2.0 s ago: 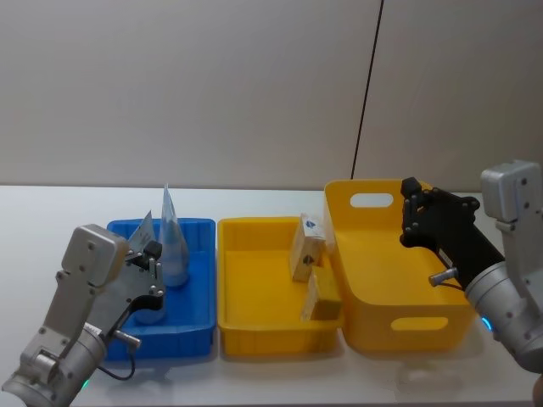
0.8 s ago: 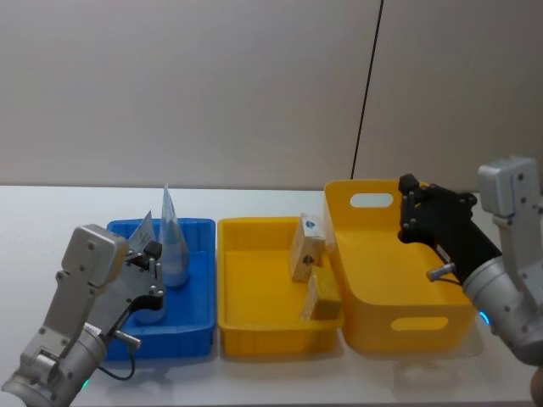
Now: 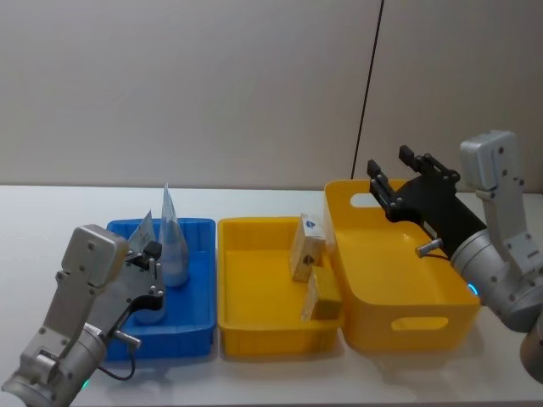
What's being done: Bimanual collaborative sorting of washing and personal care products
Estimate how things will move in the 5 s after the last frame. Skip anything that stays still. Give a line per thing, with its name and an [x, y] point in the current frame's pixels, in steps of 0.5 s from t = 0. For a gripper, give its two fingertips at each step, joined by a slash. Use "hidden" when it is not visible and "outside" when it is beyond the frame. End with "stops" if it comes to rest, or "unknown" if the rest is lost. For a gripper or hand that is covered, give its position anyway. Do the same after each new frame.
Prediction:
robot's right gripper: [371, 162]/[399, 149] [340, 182]/[387, 156] [305, 218]/[348, 190] [303, 248]/[349, 224] [334, 299]/[385, 280] [346, 335]/[397, 320] [326, 339]/[373, 325] [304, 334]/[351, 320] [302, 322]/[349, 308] [308, 307]/[356, 296] [306, 300]/[354, 290]

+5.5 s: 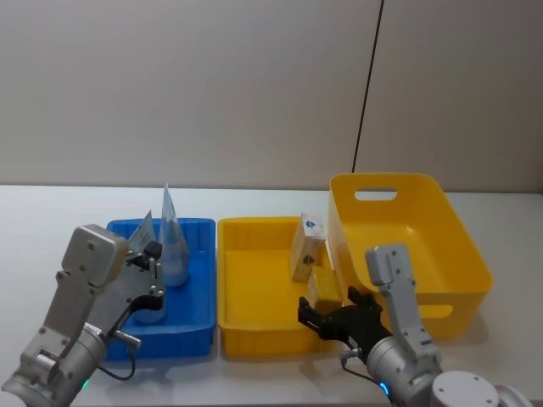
yellow and white soap box: [323, 295] [323, 295] [322, 295] [317, 295] [320, 289] [345, 243] [399, 208] [430, 196] [421, 185] [416, 203] [419, 265]
robot's right gripper: [301, 301]/[348, 289] [299, 298]/[345, 286] [307, 294]/[334, 287] [313, 293]/[329, 288] [315, 281]/[331, 277] [335, 236]/[352, 232] [405, 192]/[423, 189] [432, 186]/[448, 183] [417, 170]/[433, 166] [405, 164]/[431, 158] [395, 166]/[440, 154]

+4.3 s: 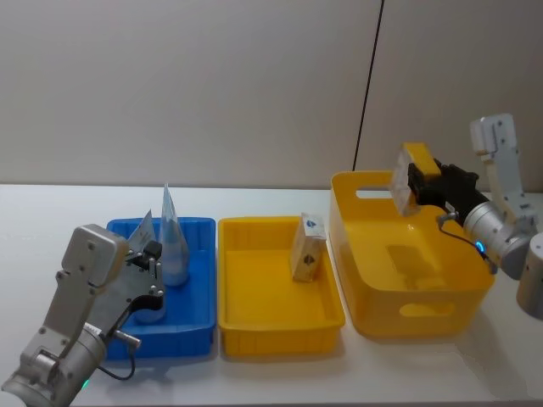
yellow and white soap box: [415, 179] [418, 240] [420, 289] stops
robot's left gripper: [156, 247]/[157, 248] [152, 245]/[154, 246] [144, 237]/[161, 245] [132, 229]/[173, 249] [120, 221]/[173, 245] [113, 228]/[165, 248] [112, 237]/[163, 254] [115, 250]/[165, 265] [120, 253]/[169, 268] [119, 255]/[168, 269] [118, 251]/[167, 264]
robot's right gripper: [412, 165]/[429, 161] [398, 165]/[437, 155] stops

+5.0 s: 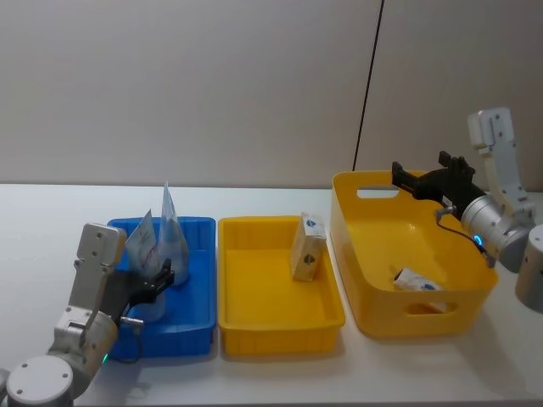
light blue cleanser tube: [146, 270] [146, 270] [146, 269] [144, 268] [144, 267] [144, 267] [144, 267] [145, 263] [151, 245] [157, 227] [158, 199]
robot's left gripper: [118, 251]/[167, 264] [121, 245]/[170, 257] [127, 243]/[166, 252] [138, 246]/[155, 250] [140, 246]/[152, 249] [140, 246]/[152, 249] [140, 246]/[152, 249] [140, 246]/[152, 249] [141, 245]/[153, 247] [153, 211]/[165, 214] [136, 180]/[148, 183]

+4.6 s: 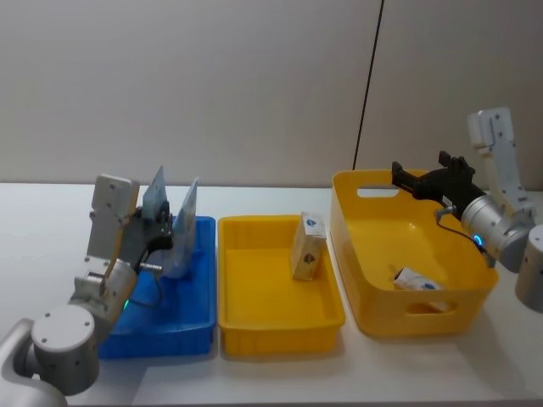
light blue cleanser tube: [159, 223] [158, 193] [156, 163] [155, 133] [197, 103] [220, 96] [232, 102] [241, 106] [244, 109] [250, 111] [252, 112]
robot's left gripper: [153, 202]/[165, 205] [127, 172]/[140, 176] [120, 143]/[133, 147] [152, 111]/[164, 115] [197, 79]/[208, 84] [226, 71]/[238, 77] [238, 80]/[249, 86] [241, 85]/[252, 91] [243, 87]/[254, 94] [250, 91]/[262, 98] [254, 93]/[266, 99]
robot's right gripper: [394, 165]/[439, 154] [394, 165]/[439, 154] [394, 165]/[439, 154] [385, 160]/[429, 147] [359, 155]/[401, 137] [326, 163]/[363, 135] [299, 182]/[331, 140] [280, 182]/[312, 138] [261, 174]/[293, 131] [246, 164]/[279, 123] [231, 159]/[264, 119]

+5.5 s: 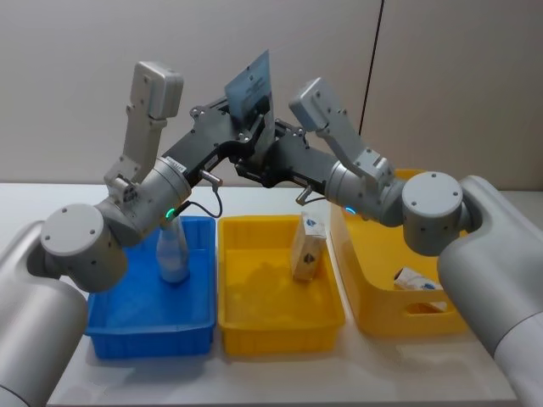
light blue cleanser tube: [254, 114] [254, 115] [254, 115] [252, 115] [249, 113] [286, 99] [343, 86] [359, 90] [375, 94] [382, 95] [383, 100]
robot's left gripper: [255, 94]/[266, 101] [255, 95]/[266, 101] [255, 95]/[266, 101] [252, 90]/[274, 103] [241, 85]/[284, 109] stops
robot's right gripper: [228, 152]/[252, 124] [231, 146]/[246, 129] [231, 145]/[245, 130] [231, 146]/[244, 132] [234, 144]/[244, 132] [274, 121]/[285, 112] [335, 108]/[346, 101] [361, 115]/[371, 109] [368, 118]/[378, 112] stops

